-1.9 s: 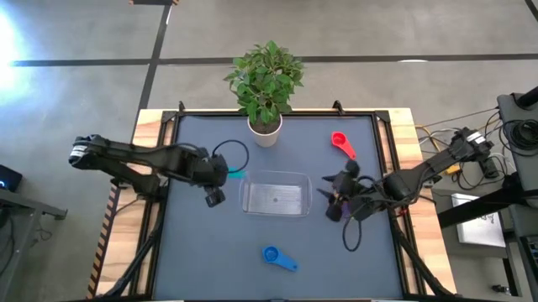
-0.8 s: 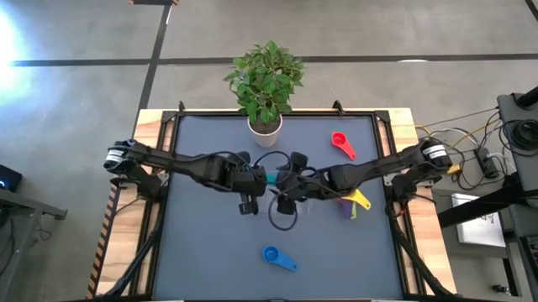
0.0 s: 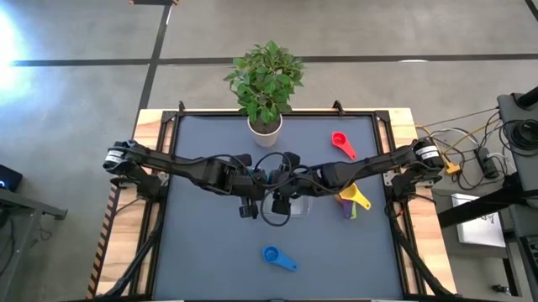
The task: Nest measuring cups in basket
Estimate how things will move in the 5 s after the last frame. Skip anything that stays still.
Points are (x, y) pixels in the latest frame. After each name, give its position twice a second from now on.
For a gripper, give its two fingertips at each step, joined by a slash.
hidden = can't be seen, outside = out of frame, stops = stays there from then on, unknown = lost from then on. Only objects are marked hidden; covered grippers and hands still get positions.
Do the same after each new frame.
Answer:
teal measuring cup: (271, 179) (271, 179) (295, 177) (320, 175) (331, 182) (342, 188) (351, 193) stops
robot's left gripper: (258, 186)/(258, 186) (260, 186)/(260, 187) (254, 176)/(257, 186) (247, 182)/(250, 195) (250, 186)/(253, 198) (252, 187)/(254, 199) (252, 187)/(254, 200) (254, 187)/(256, 199) (255, 190)/(257, 203) stops
robot's right gripper: (267, 185)/(269, 175) (270, 184)/(272, 177) (283, 177)/(285, 170) (326, 185)/(330, 179) (351, 198)/(355, 194) (356, 197)/(361, 194) (354, 204)/(366, 195) (349, 162)/(361, 156) (343, 152)/(354, 144) (342, 151)/(354, 141) (342, 150)/(349, 144)

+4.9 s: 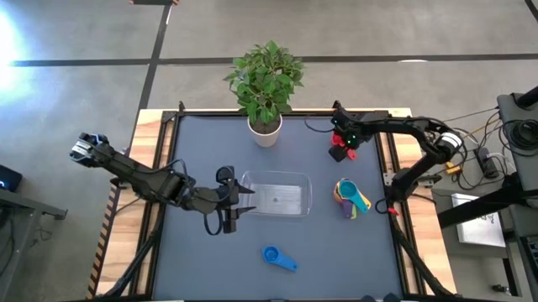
red measuring cup: (342, 143) (345, 138) (361, 156) (356, 179) (354, 183) (352, 187) (351, 191) stops
robot's right gripper: (341, 151)/(350, 144) (345, 145)/(351, 141) (360, 167)/(366, 164) (357, 189)/(363, 185) (357, 201)/(363, 196) (356, 205)/(364, 198) (324, 217)/(329, 208) (297, 255)/(300, 243) (284, 267)/(288, 252) (283, 266)/(288, 251) (287, 260)/(289, 253)

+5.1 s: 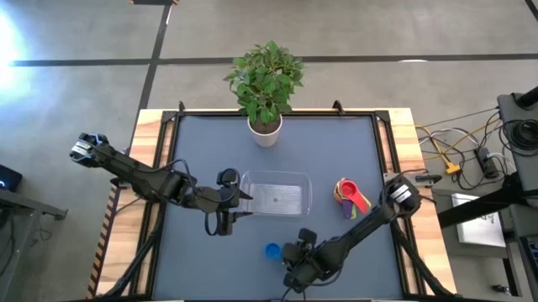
blue measuring cup: (280, 255) (320, 222) (345, 198) (352, 193) (356, 199) hidden hidden (350, 191) hidden (351, 191) (351, 192)
robot's left gripper: (253, 199)/(252, 212) (252, 199)/(252, 212) (253, 199)/(252, 212) (253, 199)/(252, 212) (253, 199)/(252, 212) (253, 199)/(252, 212) (253, 199)/(252, 212) (253, 199)/(252, 212) (252, 199)/(251, 212) (256, 211)/(253, 224) (263, 223)/(261, 231)
robot's right gripper: (287, 259)/(290, 252) (323, 230)/(329, 224) (351, 204)/(358, 201) (354, 205)/(360, 202) (350, 207)/(362, 202) (351, 204)/(364, 199) (349, 205)/(362, 199) (337, 186)/(350, 181) (338, 191)/(349, 182) (361, 183)/(374, 177) (374, 185)/(376, 184)

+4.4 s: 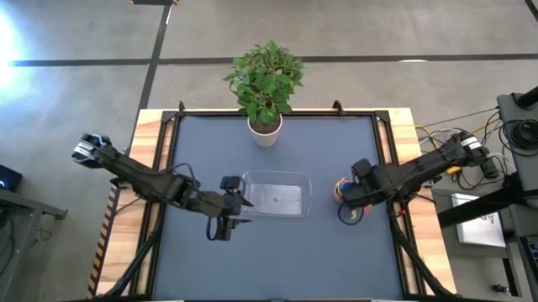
blue measuring cup: (351, 191) (351, 192) (343, 198) (335, 206) (337, 235) (337, 235) (337, 235) hidden (332, 210) (313, 227) (282, 256)
robot's left gripper: (253, 207)/(251, 219) (264, 223)/(262, 231) (263, 223)/(261, 230) (262, 223)/(260, 230) (261, 223)/(259, 230) (262, 223)/(260, 230) (261, 223)/(260, 230) (261, 223)/(259, 230) (259, 223)/(258, 230) (268, 228)/(265, 235) (272, 230)/(263, 247)
robot's right gripper: (359, 185)/(372, 178) (375, 184)/(380, 181) (365, 195)/(365, 195) (356, 196)/(356, 196) (337, 210)/(337, 210) (336, 239)/(337, 234) (334, 243)/(335, 234) (323, 245)/(323, 245) (322, 223)/(322, 223) (300, 240)/(300, 240) (286, 269)/(286, 269)

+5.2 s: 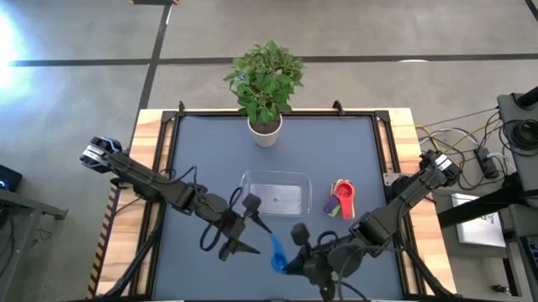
blue measuring cup: (278, 257) (271, 255) (273, 248) (277, 222) (274, 188) (271, 176) (269, 174) (272, 175) (274, 179) (291, 205) (308, 222)
robot's left gripper: (272, 233)/(261, 252) (272, 236)/(266, 246) (269, 239)/(269, 239) (269, 214)/(269, 214) (258, 174)/(258, 174) (255, 168)/(255, 168) (256, 169)/(256, 169) (255, 168)/(255, 168) (255, 173)/(256, 175) (251, 171)/(254, 181) (255, 174)/(258, 185)
robot's right gripper: (284, 271)/(284, 271) (277, 268)/(277, 268) (280, 262)/(280, 262) (295, 236)/(295, 226) (287, 207)/(293, 193) (271, 197)/(275, 183) (260, 177)/(263, 165) (260, 173)/(261, 169) (269, 175)/(269, 175) (292, 201)/(292, 201) (313, 215)/(313, 215)

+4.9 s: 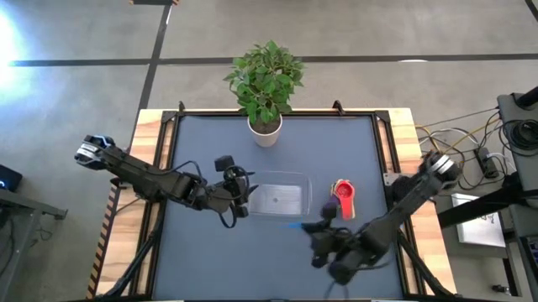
blue measuring cup: (304, 226) (321, 205) (336, 186) (337, 184) (335, 186) (337, 186) stops
robot's right gripper: (302, 224)/(302, 224) (329, 195)/(329, 195) (332, 185)/(332, 185) (333, 182)/(333, 182) (328, 193)/(332, 184) (317, 180)/(323, 172) (319, 169)/(319, 169) (323, 180)/(323, 180) (322, 176)/(322, 176) (325, 183)/(325, 183) (322, 178)/(322, 178)

